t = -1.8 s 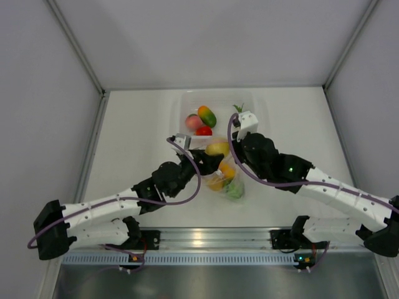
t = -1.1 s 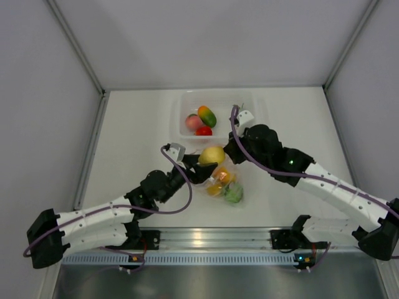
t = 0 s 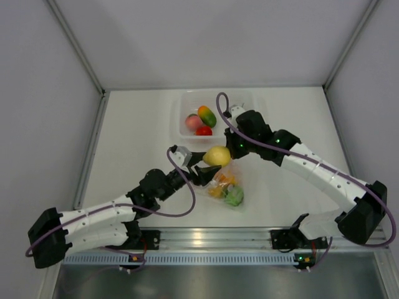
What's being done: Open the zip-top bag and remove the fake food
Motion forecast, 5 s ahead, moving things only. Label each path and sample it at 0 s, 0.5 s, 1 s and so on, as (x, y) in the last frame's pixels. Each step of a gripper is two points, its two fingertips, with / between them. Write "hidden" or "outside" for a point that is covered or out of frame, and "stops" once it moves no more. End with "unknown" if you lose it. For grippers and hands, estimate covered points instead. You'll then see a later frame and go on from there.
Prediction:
yellow lemon: (217, 156) (213, 157) (209, 147) (208, 135) (211, 121) (214, 106) (220, 109) (224, 126) (223, 130) hidden hidden
clear zip-top bag: (222, 180) (220, 183) (224, 176) (229, 170) (232, 169) (234, 168) (235, 168) (235, 168) (243, 155) (242, 153) (232, 162)
green toy watermelon: (234, 196) (231, 200) (232, 200) (233, 199) (233, 198) (234, 197) (234, 197) (234, 197) (246, 182) (252, 176) (250, 179)
orange toy pepper: (227, 181) (224, 184) (226, 182) (229, 180) (231, 179) (234, 177) (234, 177) (234, 177) (245, 160) (251, 155) (245, 161)
yellow-orange toy fruit: (216, 191) (212, 195) (214, 190) (217, 186) (219, 184) (220, 183) (221, 183) (221, 183) (232, 167) (239, 160) (235, 166)
robot's left gripper: (209, 155)/(220, 167) (204, 155)/(215, 166) (200, 150)/(212, 157) (196, 139)/(210, 144) (190, 110)/(205, 110) (198, 103)/(212, 102) (209, 111)/(222, 111) (205, 104)/(223, 104) (192, 87)/(211, 84) (211, 113)/(230, 117) (218, 146)/(225, 145)
robot's right gripper: (228, 150)/(228, 150) (222, 150)/(222, 150) (224, 148)/(224, 148) (244, 135)/(244, 135) (252, 134)/(252, 134) (258, 138)/(258, 138) (259, 138)/(259, 138) (259, 138)/(259, 138) (262, 125)/(262, 125) (260, 121)/(260, 121) (239, 132)/(239, 132)

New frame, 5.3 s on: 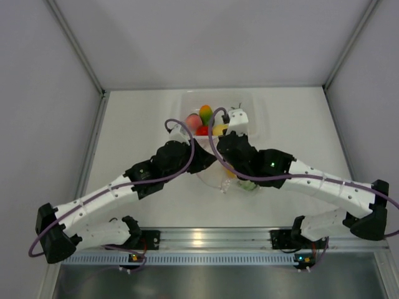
clear zip-top bag: (226, 168) (221, 173) (218, 176) (219, 179) (224, 178) (232, 177) (227, 178) (215, 180) (220, 176) (222, 178) (226, 181)
green toy watermelon: (247, 181) (247, 184) (245, 188) (244, 189) hidden (255, 186) (248, 188) (225, 195) (225, 195) (228, 196) (233, 198)
orange toy pepper: (240, 165) (241, 160) (239, 163) (238, 164) (238, 164) hidden hidden (218, 171) hidden hidden hidden
yellow-orange toy fruit: (232, 171) hidden hidden hidden hidden (238, 179) (235, 181) (215, 183) (211, 185) (212, 187) (214, 194)
robot's left gripper: (211, 159)/(216, 157) (190, 177)/(191, 176) (185, 173)/(186, 172) (196, 171)/(197, 170) (218, 172)/(218, 172) (232, 180)/(232, 180) (235, 171)/(235, 171) (216, 174)/(216, 174) (221, 177)/(222, 178) (217, 186)/(227, 191) (225, 193)/(236, 198)
robot's right gripper: (227, 141)/(227, 141) (213, 153)/(213, 153) (208, 158)/(208, 158) (205, 162)/(205, 162) (211, 162)/(211, 162) (221, 154)/(221, 154) (221, 156)/(221, 156) (218, 163)/(218, 163) (231, 155)/(231, 155) (234, 159)/(234, 159) (242, 164)/(242, 164)

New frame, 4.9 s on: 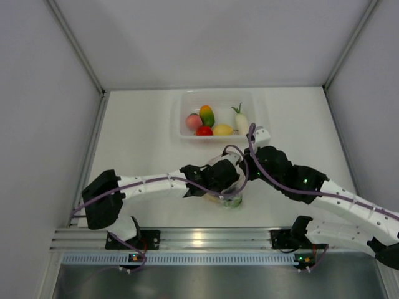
clear zip-top bag: (224, 181) (234, 182) (238, 181) (242, 180) (245, 179) (246, 179) (252, 181) (256, 182) (260, 182) (250, 183) (237, 183)
green toy watermelon: (232, 198) (244, 199) (246, 199) (249, 199) (251, 199) (251, 199) (259, 202) (264, 202) (266, 201) (256, 203) hidden
orange toy pepper: hidden hidden hidden hidden hidden hidden hidden hidden (257, 175) (244, 175) (230, 172)
yellow-orange toy fruit: (213, 194) (220, 194) (224, 187) (229, 180) (232, 176) (233, 177) hidden hidden hidden (227, 176) (220, 177)
robot's left gripper: (224, 192)/(233, 197) (232, 193)/(248, 201) (242, 191)/(257, 197) (242, 194)/(257, 201) (240, 194)/(255, 201) (240, 194)/(255, 201) (247, 198)/(264, 206) (253, 201)/(271, 211) (258, 200)/(275, 210) (243, 197)/(260, 208) (226, 191)/(243, 202)
robot's right gripper: (240, 163)/(240, 163) (249, 166)/(249, 166) (256, 166)/(256, 166) (258, 154)/(258, 154) (261, 155)/(261, 155) (261, 154)/(261, 154) (262, 157)/(262, 157) (264, 158)/(264, 158) (265, 159)/(265, 159) (262, 154)/(262, 154) (249, 158)/(249, 158)

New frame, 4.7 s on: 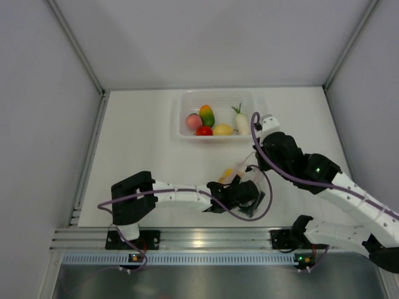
clear zip-top bag: (244, 183) (231, 183) (226, 181) (225, 179) (223, 177) (220, 176) (216, 174) (213, 175) (216, 178) (225, 183) (231, 189)
green toy watermelon: (250, 205) hidden hidden (229, 182) (228, 180) (225, 178) (223, 175) (221, 177) (225, 182) (234, 187) (240, 199)
orange toy pepper: (238, 174) (223, 170) hidden (230, 171) (230, 170) (229, 168) (228, 166) (224, 166) (224, 169) (228, 174) (237, 183)
yellow-orange toy fruit: (227, 176) (214, 178) hidden hidden hidden hidden hidden hidden hidden (221, 189) (226, 196)
robot's left gripper: (237, 196)/(254, 207) (222, 188)/(238, 200) (224, 183)/(242, 193) (221, 181)/(239, 189) (224, 185)/(241, 194) (221, 178)/(238, 188) (212, 171)/(231, 177) (215, 174)/(234, 180) (223, 181)/(238, 191) (229, 183)/(242, 196) (236, 194)/(243, 212)
robot's right gripper: (257, 154)/(257, 154) (241, 159)/(241, 159) (236, 157)/(236, 157) (236, 155)/(236, 155) (239, 156)/(239, 156) (234, 164)/(234, 164) (237, 165)/(237, 165) (233, 163)/(233, 163) (235, 163)/(235, 163) (237, 159)/(237, 159) (236, 162)/(236, 162)

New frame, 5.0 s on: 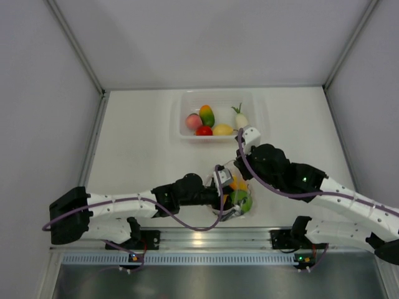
clear zip-top bag: (231, 189) (233, 190) (231, 189) (226, 189) (222, 190) (221, 188) (221, 187) (219, 191) stops
green toy watermelon: (241, 201) (234, 190) (229, 186) (221, 182) (215, 179) (212, 173) (211, 170) (209, 175) (210, 179) (213, 176) (214, 176)
orange toy pepper: (238, 184) (243, 188) (242, 188) (236, 189) (231, 189) (231, 188) (232, 187) (233, 190) (233, 195) (235, 198) (237, 196)
yellow-orange toy fruit: (226, 197) (232, 198) (230, 197) (226, 199) (221, 200) (221, 197) (221, 195) (220, 198) (220, 202) (223, 206) (225, 203)
robot's left gripper: (236, 194)/(243, 212) (229, 181)/(239, 200) (223, 178)/(235, 196) (215, 176)/(229, 191) (206, 174)/(220, 187) (203, 167)/(220, 176) (202, 166)/(220, 173) (204, 173)/(219, 181) (206, 177)/(219, 190) (208, 171)/(220, 184) (209, 171)/(223, 184)
robot's right gripper: (235, 161)/(235, 161) (235, 161)/(235, 160) (237, 161)/(237, 161) (234, 161)/(234, 161) (228, 162)/(228, 162) (232, 165)/(232, 165) (234, 164)/(234, 164) (229, 163)/(229, 163) (233, 162)/(233, 162) (243, 159)/(243, 159) (238, 157)/(242, 155)

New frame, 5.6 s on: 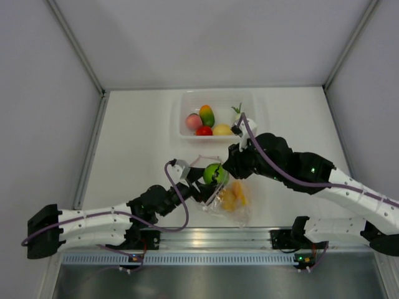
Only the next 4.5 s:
clear zip-top bag: (222, 191) (223, 191) (223, 192) (221, 193) (223, 190) (225, 187) (226, 184) (231, 175) (236, 173) (243, 172)
green toy watermelon: (216, 175) (216, 174) (213, 171) (210, 169) (209, 166) (210, 154) (211, 142) (202, 113) (207, 99) (219, 108)
orange toy pepper: (239, 193) (239, 194) (238, 193) (235, 193) (237, 191) (239, 189) (240, 187) (243, 185) (247, 186) (249, 184)
yellow-orange toy fruit: (228, 200) (228, 200) (225, 201) (223, 201) (225, 199) (226, 197) (227, 194) (229, 191) (231, 188) (235, 186)
robot's left gripper: (210, 170)/(223, 183) (210, 170)/(224, 183) (207, 167)/(222, 180) (203, 166)/(217, 177) (203, 162)/(217, 172) (205, 156)/(221, 165) (202, 138)/(221, 143) (195, 118)/(214, 116) (198, 103)/(215, 98) (212, 111)/(228, 107)
robot's right gripper: (223, 165)/(227, 162) (224, 167)/(226, 165) (226, 164)/(226, 164) (225, 165)/(225, 165) (224, 162)/(224, 162) (225, 157)/(225, 157) (227, 159)/(227, 159) (242, 155)/(242, 155) (251, 149)/(251, 149) (262, 149)/(262, 149)

